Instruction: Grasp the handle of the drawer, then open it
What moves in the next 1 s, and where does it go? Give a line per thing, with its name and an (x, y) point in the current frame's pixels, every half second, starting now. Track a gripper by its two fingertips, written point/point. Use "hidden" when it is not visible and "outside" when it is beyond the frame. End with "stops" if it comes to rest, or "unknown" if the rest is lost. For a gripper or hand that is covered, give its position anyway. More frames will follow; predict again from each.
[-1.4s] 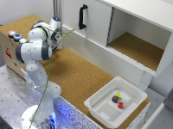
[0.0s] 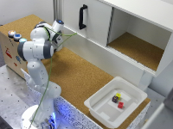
wooden drawer: (33, 48) (34, 49) (38, 51)
gripper: (52, 48)/(50, 46) (53, 48)/(51, 47) (56, 50)/(54, 48)

